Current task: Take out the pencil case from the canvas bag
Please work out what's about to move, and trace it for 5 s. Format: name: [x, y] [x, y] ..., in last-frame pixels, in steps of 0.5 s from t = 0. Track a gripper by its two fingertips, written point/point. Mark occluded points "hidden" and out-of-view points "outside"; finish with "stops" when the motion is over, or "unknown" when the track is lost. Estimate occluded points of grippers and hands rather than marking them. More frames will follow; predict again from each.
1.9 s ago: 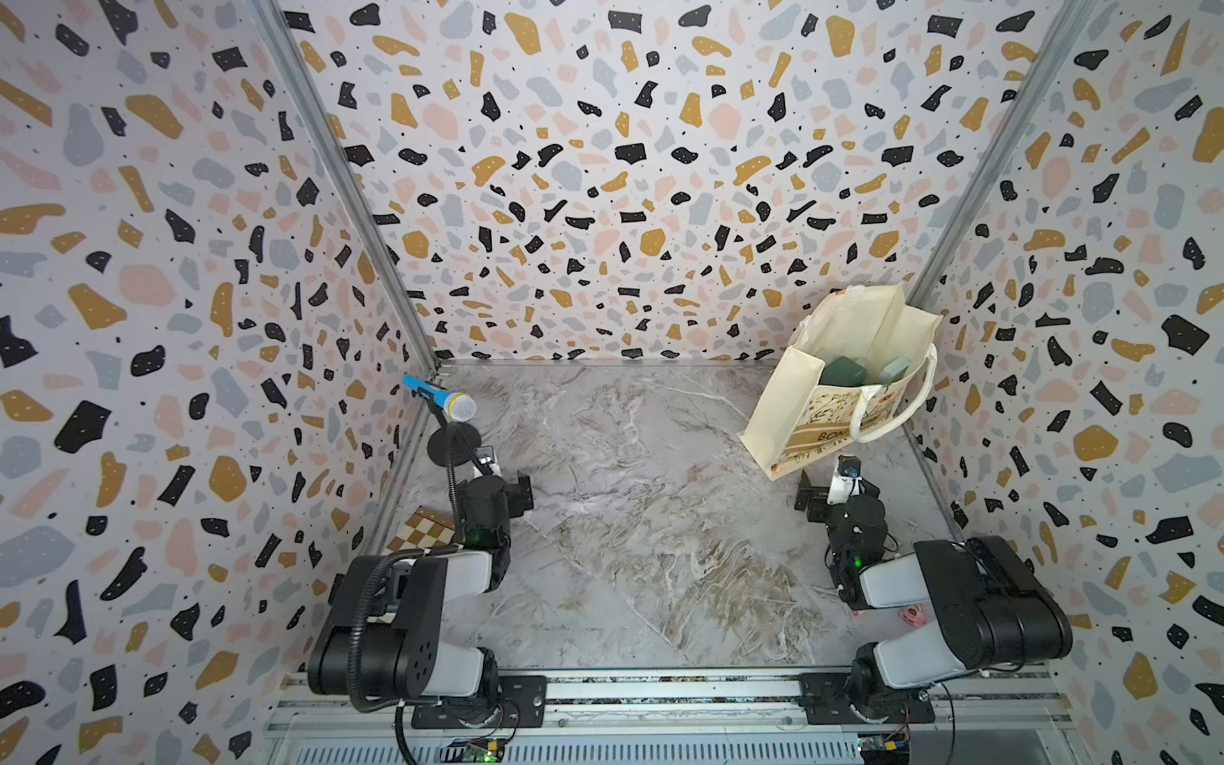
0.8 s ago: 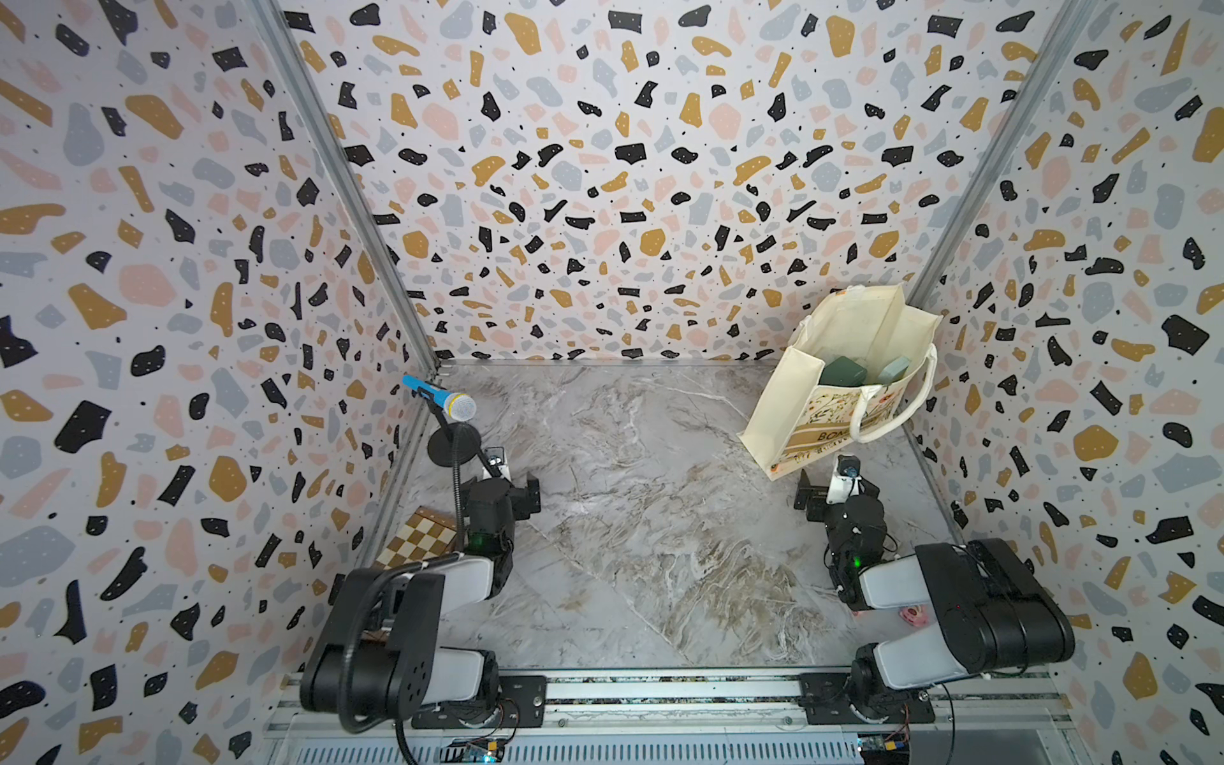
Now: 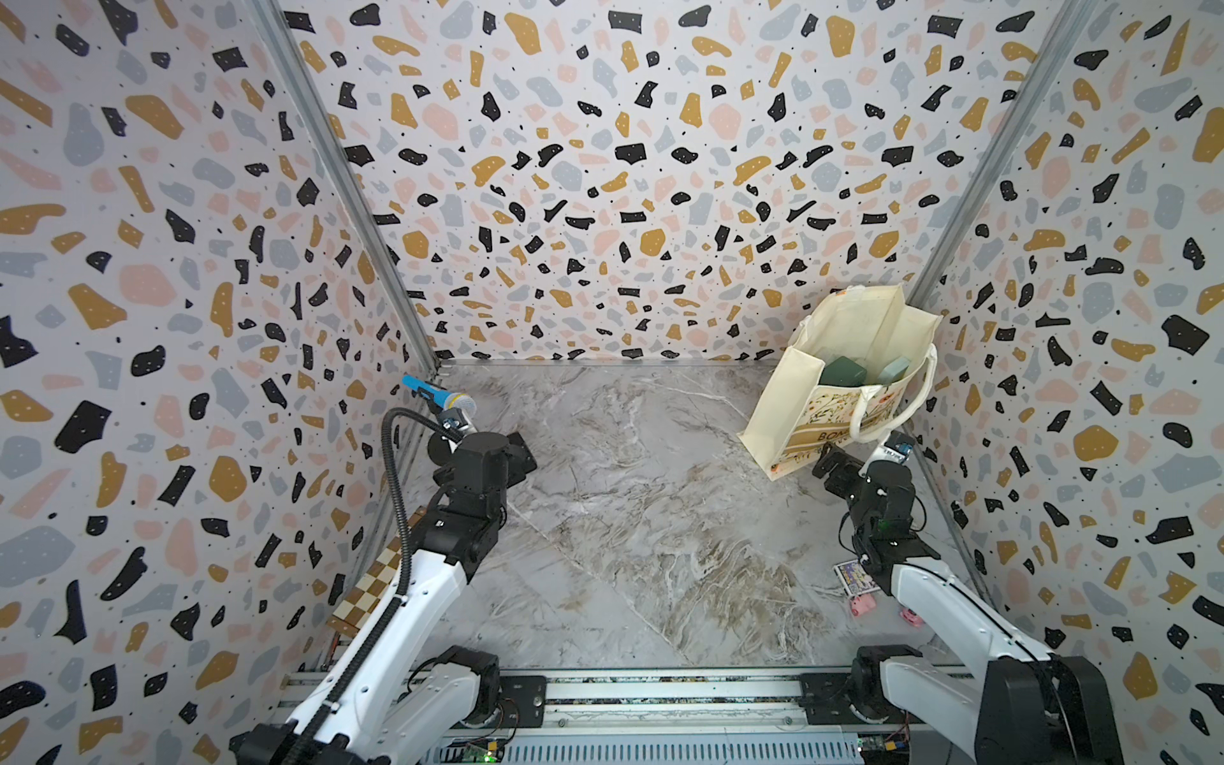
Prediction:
cream canvas bag: [841, 382] [841, 382] [841, 382] [841, 382] [841, 382] [841, 382] [841, 382] [838, 382] [804, 389] [708, 421] [665, 442]
light blue pencil case: [887, 375] [887, 375] hidden hidden hidden hidden hidden hidden hidden hidden [691, 400]
left gripper: [490, 440]/[526, 436] [551, 402]/[566, 407] [551, 413]/[568, 426] [548, 421]/[565, 432] [547, 423]/[563, 432] [567, 430]/[582, 442] [603, 453]/[607, 475] [632, 473]/[619, 507] [576, 441]/[573, 480] [541, 437]/[544, 477] [557, 427]/[558, 468]
right gripper: [824, 446]/[874, 455] [822, 415]/[857, 425] [808, 350]/[828, 337] [801, 346]/[818, 330] [801, 354]/[817, 337] [798, 368]/[811, 351] [798, 373]/[808, 358] [801, 367]/[809, 354] [740, 384]/[745, 369] [656, 456]/[661, 443] [690, 470]/[692, 451]

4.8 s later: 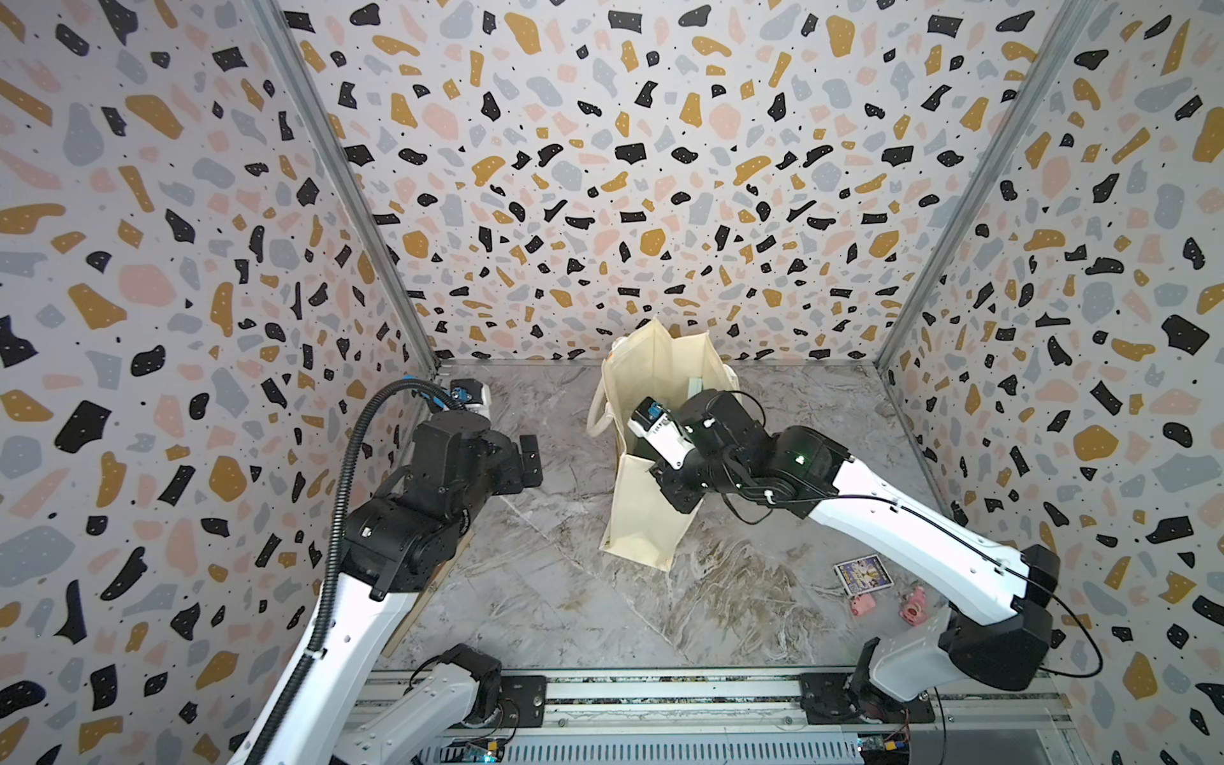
cream canvas bag: [664, 442] [666, 442] [667, 442] [669, 442] [669, 443] [669, 444] [669, 444] [665, 443] [613, 434] [562, 429] [567, 441]
light blue pencil case: [694, 398] [687, 404] [683, 407] [683, 407] [685, 409] [687, 411] [688, 411] [686, 411] [645, 407] [601, 407] [612, 418]
dark green pencil case: hidden hidden [650, 440] [652, 440] [653, 441] [654, 442] [654, 442] [651, 440] [607, 432] [568, 438] [588, 459]
black pencil case: hidden hidden [681, 448] [681, 448] [682, 449] [683, 449] [685, 449] [681, 449] [635, 448] [579, 446] hidden
translucent gray pencil case: hidden hidden [652, 411] [652, 411] [654, 412] [657, 413] [658, 413] [656, 412] [615, 404] [571, 407] [577, 423]
mint pencil case: hidden hidden [637, 411] [637, 411] [639, 412] [641, 413] [641, 413] [639, 412] [600, 403] [558, 394] [567, 395]
left gripper: [535, 438]/[539, 478] [589, 412]/[586, 453] [636, 393]/[628, 435] [637, 389]/[630, 431] [630, 382]/[623, 409] [623, 379]/[616, 394] [619, 384]/[613, 398] [620, 381]/[610, 396] [575, 361]/[563, 376] [546, 351]/[536, 367] [568, 361]/[561, 378]
right gripper: [660, 486]/[665, 472] [735, 446]/[732, 420] [765, 425]/[752, 395] [737, 422]/[727, 401] [734, 424]/[726, 406] [734, 426]/[729, 409] [735, 427]/[729, 410] [733, 428]/[724, 411] [683, 431]/[673, 414] [632, 451]/[621, 434] [646, 477]/[632, 459]

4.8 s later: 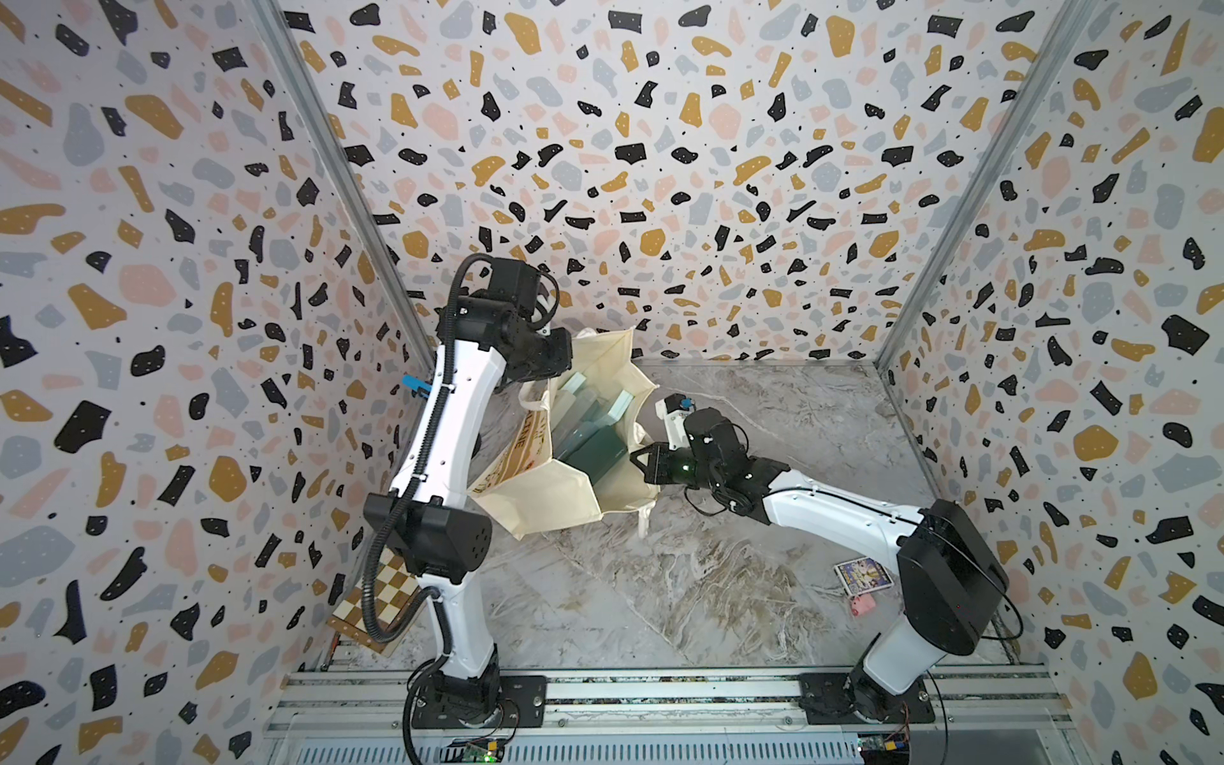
cream canvas bag: [568, 436] [565, 448] [561, 460] [559, 463] [558, 463] [560, 461] [562, 459] stops
light blue pencil case: [614, 413] [610, 424] [605, 436] [604, 438] [604, 438] [597, 430] [597, 428] [599, 426] [601, 420] stops
dark green pencil case: [591, 455] [584, 464] [577, 473] [576, 474] [576, 474] [578, 470] [579, 467] [581, 467] [587, 462] [589, 455] [591, 451]
left gripper: [570, 356]/[562, 373] [566, 370]/[558, 387] [561, 384]/[554, 401] [559, 386]/[551, 405] [560, 386]/[552, 405] [564, 386]/[557, 404] [566, 386]/[558, 404] stops
right gripper: [643, 472]/[629, 457] [650, 485]/[635, 462] [658, 497]/[641, 468] [625, 496]/[607, 469] [616, 488]/[606, 466] [600, 461]/[597, 440] [600, 461]/[599, 438] [612, 459]/[604, 436] [612, 439]/[608, 420] [620, 430]/[618, 412] [614, 426]/[610, 409]

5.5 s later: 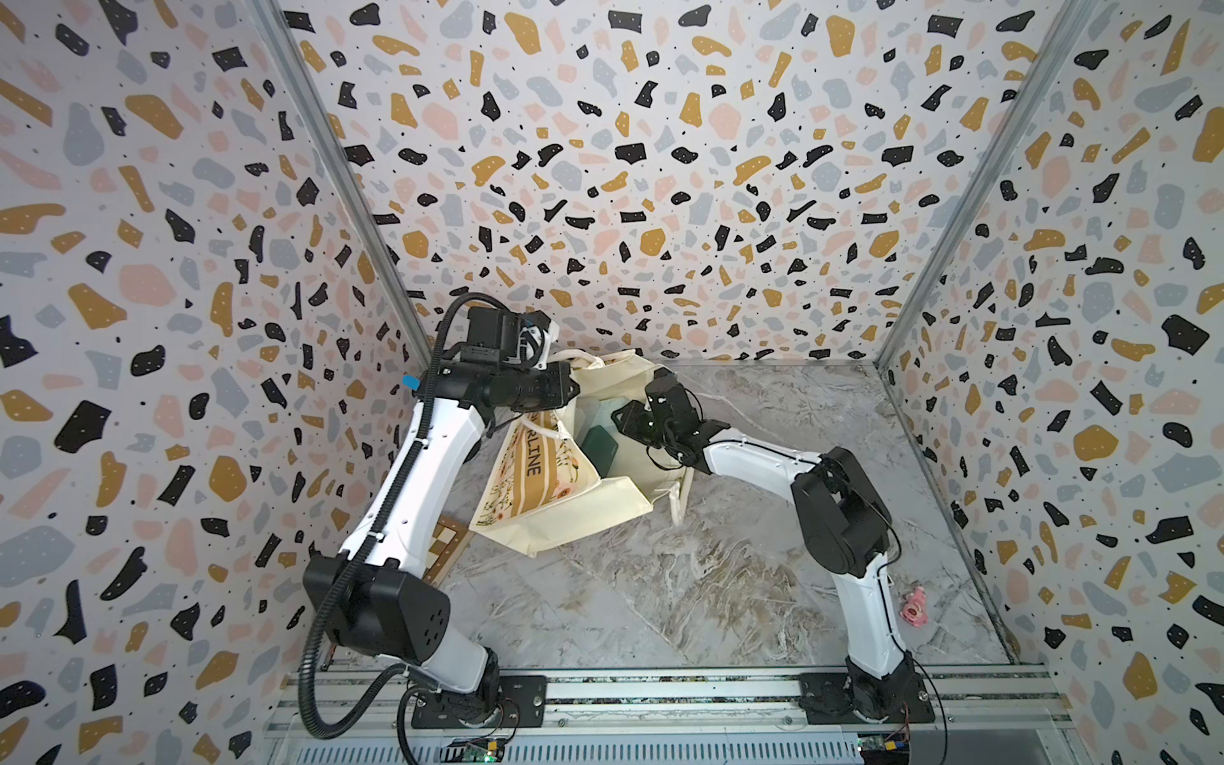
cream canvas bag: [574, 455] [591, 465] [591, 463] [588, 450] [593, 464] [599, 480] stops
light blue pencil case: [604, 415] [637, 421] [679, 419] [752, 400] [810, 402] [838, 412] [855, 413] [845, 415] [840, 419] stops
dark green pencil case: [597, 453] [608, 469] [610, 469] [604, 459] [607, 472] [609, 489] stops
mint pencil case: hidden hidden hidden [568, 402] hidden [600, 421] stops
left gripper: [579, 386]/[570, 402] [600, 394]/[591, 409] [599, 390]/[591, 407] [583, 374]/[575, 391] [592, 391]/[584, 407] [600, 402]/[591, 416] stops
right gripper: [618, 428]/[614, 411] [665, 438]/[658, 421] [712, 444]/[702, 425] [786, 434]/[778, 412] [835, 431]/[832, 411] [850, 435]/[852, 418] [859, 432]/[863, 415] [849, 430]/[853, 413] [840, 438]/[847, 423] [812, 451]/[810, 429] [785, 464]/[774, 434]

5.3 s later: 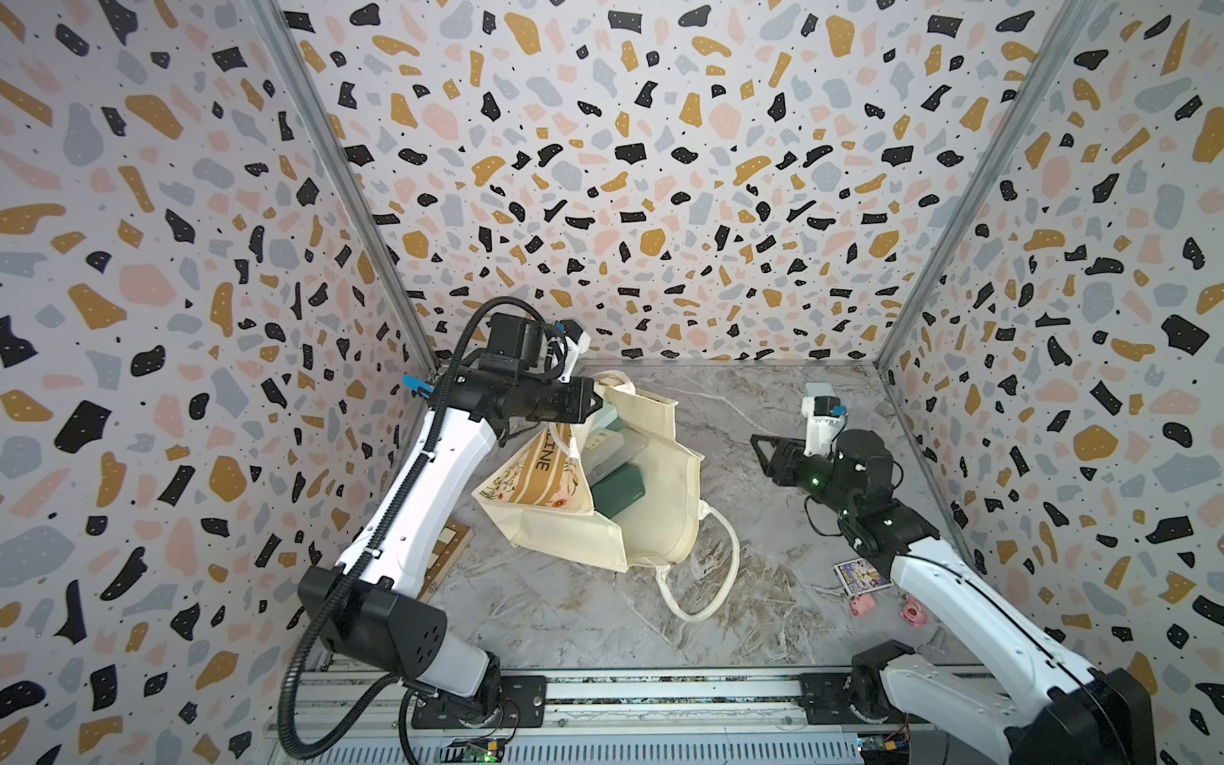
dark green pencil case: [614, 492] [616, 483] [607, 481] [598, 483] [597, 484] [596, 485] [596, 486] [600, 493] [591, 512] stops
right gripper: [769, 472]/[752, 438] [712, 549]/[692, 523] [672, 579]/[656, 558] [644, 559]/[627, 535] [614, 528]/[602, 501] [612, 515]/[598, 490] [611, 506]/[595, 484] [616, 521]/[597, 502] [622, 553]/[599, 535] [615, 538]/[594, 521] [610, 525]/[589, 509]

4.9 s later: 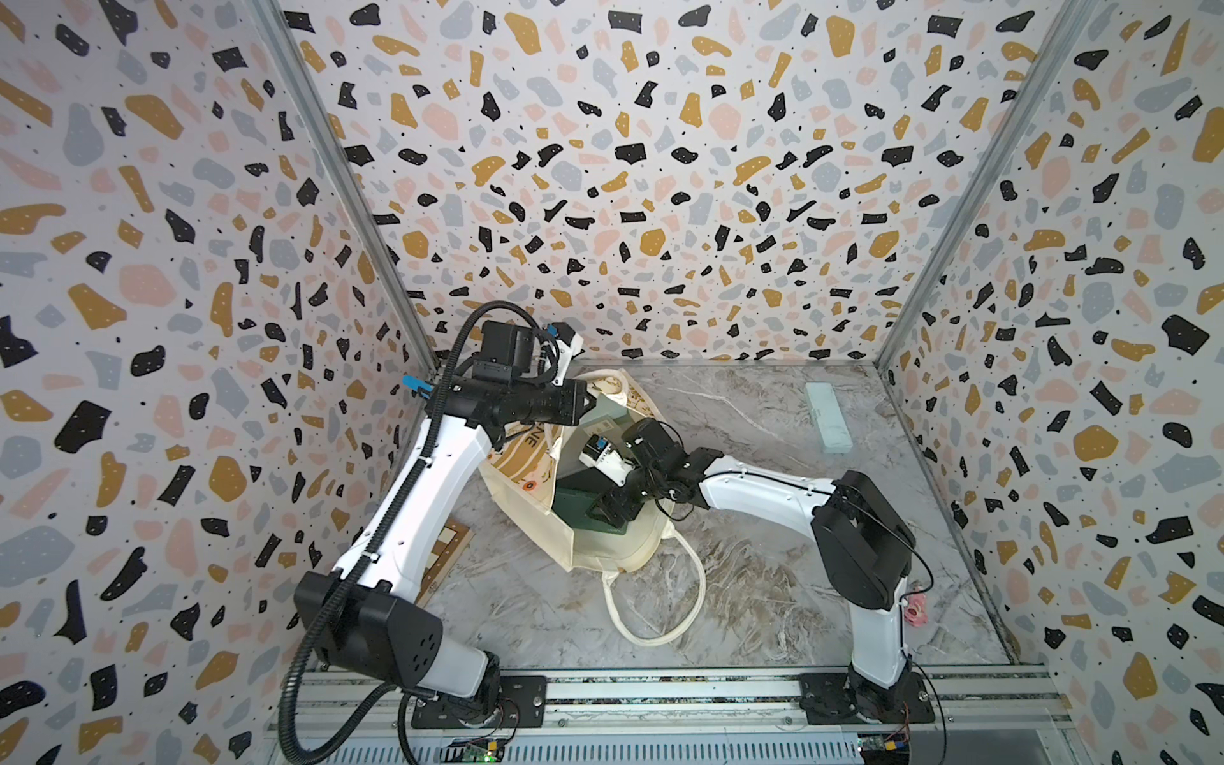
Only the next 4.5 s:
cream canvas bag: [579, 480] [578, 476] [578, 478] [576, 477] [577, 475] [574, 467] [571, 459] [569, 453] stops
dark green pencil case: [591, 509] [602, 507] [608, 518] [610, 518] [610, 511] [632, 497] [673, 474] [718, 447] [763, 420] [780, 410]
black pencil case: [587, 480] [591, 482] [593, 480] [594, 477] [593, 474] [584, 472] [578, 469] [578, 463] stops
translucent gray pencil case: [589, 444] [591, 442] [593, 442] [592, 441] [590, 439] [583, 436] [578, 431] [576, 427] stops
mint pencil case: [599, 411] [593, 411] [593, 411] [593, 411] [593, 410] [586, 406] [576, 402] [568, 400] [559, 398] [557, 398]
left gripper: [597, 400]/[587, 413] [595, 400]/[585, 413] [595, 400]/[585, 413] [594, 399]/[584, 413] [592, 398]/[582, 412] [582, 387]/[573, 403] [573, 378]/[565, 395] [567, 374]/[560, 392] stops
right gripper: [610, 526]/[589, 511] [610, 520]/[589, 505] [637, 535]/[616, 524] [645, 543]/[625, 531] [650, 536]/[632, 521] [673, 531]/[657, 512] [707, 510]/[694, 490] [742, 478]/[732, 460] [776, 445]/[770, 429] [792, 431]/[785, 416]

